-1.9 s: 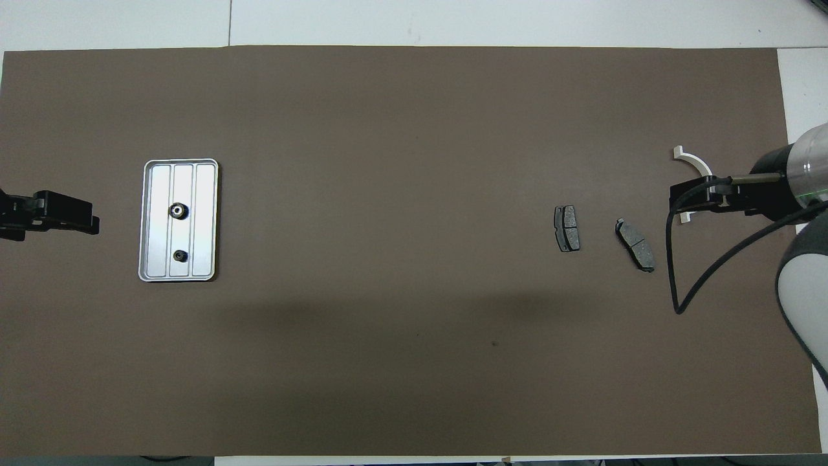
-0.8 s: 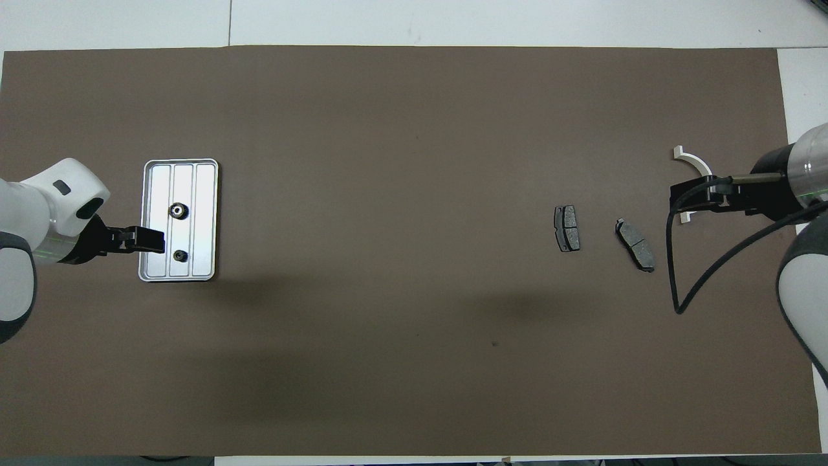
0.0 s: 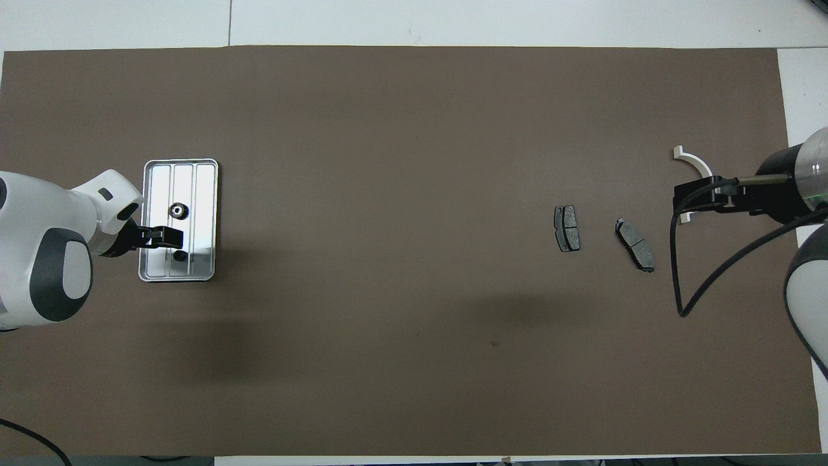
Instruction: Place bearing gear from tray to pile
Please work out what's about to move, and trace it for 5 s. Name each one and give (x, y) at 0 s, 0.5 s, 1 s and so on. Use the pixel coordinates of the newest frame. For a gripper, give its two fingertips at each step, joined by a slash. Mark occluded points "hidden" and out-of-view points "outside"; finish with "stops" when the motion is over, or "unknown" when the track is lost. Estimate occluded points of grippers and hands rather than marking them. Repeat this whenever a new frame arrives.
small black bearing gear: (180, 256) (180, 256) (180, 256) (180, 256) (180, 256) hidden hidden hidden hidden (367, 234) (367, 234)
robot's left gripper: (176, 241)/(133, 243) (183, 242)/(142, 244) (189, 250)/(152, 252) (201, 254)/(168, 256) (196, 254)/(174, 255) (191, 240)/(179, 242) (333, 224)/(322, 228) (375, 233)/(365, 238) (375, 231)/(360, 237) (293, 177)/(246, 193) (173, 205)/(126, 213)
robot's right gripper: (750, 206)/(679, 205) (751, 207)/(680, 205) (753, 207)/(682, 205) (753, 207)/(682, 205) (753, 207)/(681, 205) (753, 208)/(681, 207) (753, 209)/(681, 207) (750, 216)/(679, 214) (747, 225)/(677, 224) (703, 235)/(636, 231) (550, 243)/(495, 227)

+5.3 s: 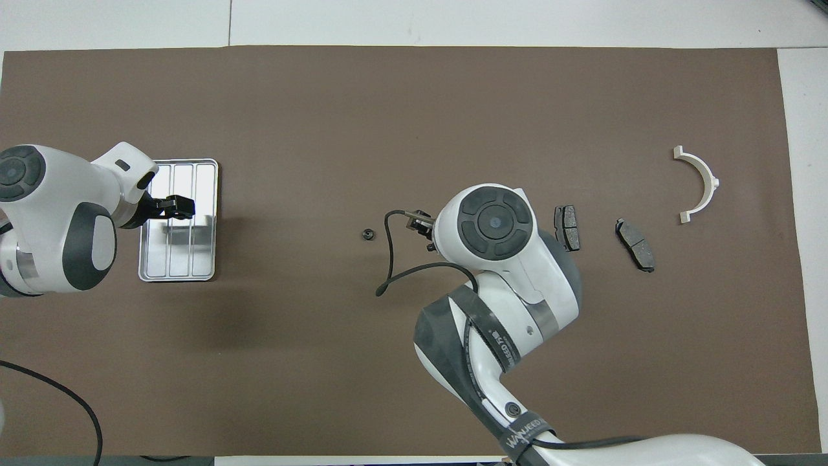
larger bearing gear with silver centre: (179, 210) (179, 210) (179, 210) (179, 210) (154, 179) (149, 166) (155, 164) (158, 164) hidden hidden hidden
robot's left gripper: (186, 211)/(140, 218) (191, 209)/(148, 216) (196, 208)/(156, 214) (188, 206)/(171, 209) (160, 177)/(142, 180) (151, 159)/(132, 164) (154, 160)/(135, 164) (210, 162)/(191, 167) (383, 215)/(364, 220) (397, 227)/(379, 233) (396, 234)/(379, 239)
robot's right gripper: (473, 250)/(427, 229) (410, 240)/(370, 215) (392, 241)/(357, 219) (386, 250)/(352, 229) (385, 244)/(355, 225) (378, 239)/(363, 229) (405, 225)/(396, 219) (550, 163)/(536, 162) (649, 146)/(637, 148) (634, 151)/(623, 153) (630, 150)/(619, 152)

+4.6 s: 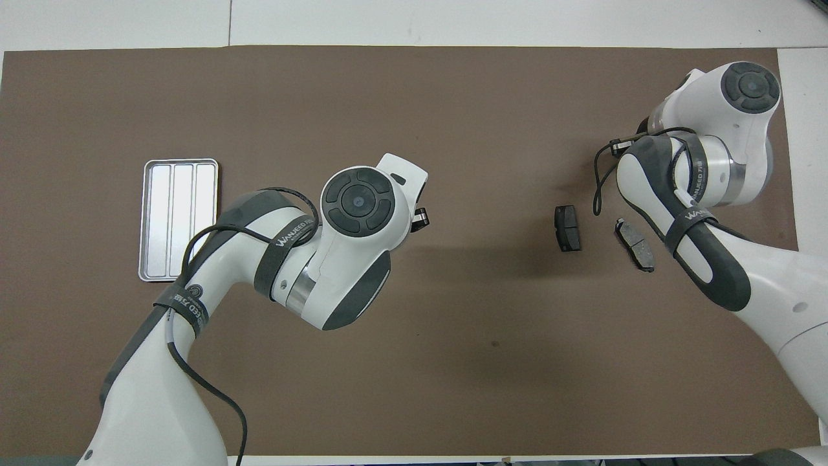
robot's left gripper: (398, 229)/(380, 235) (396, 236)/(379, 241) (398, 241)/(382, 246) (399, 245)/(383, 250) (407, 230)/(369, 243) (298, 156)/(245, 177) (92, 183)/(23, 190) (72, 195)/outside (67, 193)/outside (71, 193)/outside (84, 214)/(13, 221)
robot's right gripper: (632, 151)/(621, 153) (631, 150)/(617, 153) (646, 141)/(601, 151) (640, 146)/(589, 157) (631, 150)/(579, 157) (524, 191)/(473, 176) (430, 230)/(390, 205) (413, 237)/(376, 212) (413, 256)/(377, 232) (407, 263)/(377, 243) (402, 261)/(378, 244)

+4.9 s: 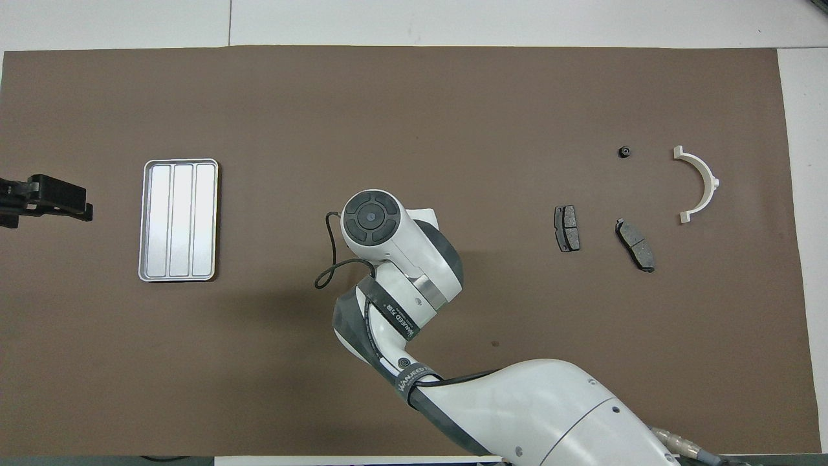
robot's right gripper: (404, 262)/(378, 244) (396, 257)/(383, 248) (415, 246)/(401, 238) (539, 172)/(520, 169) (588, 161)/(571, 161) (589, 156)/(573, 158) (593, 156)/(570, 158) (620, 142)/(574, 147) (642, 134)/(593, 139) (663, 142)/(610, 146) (765, 204)/(692, 209)

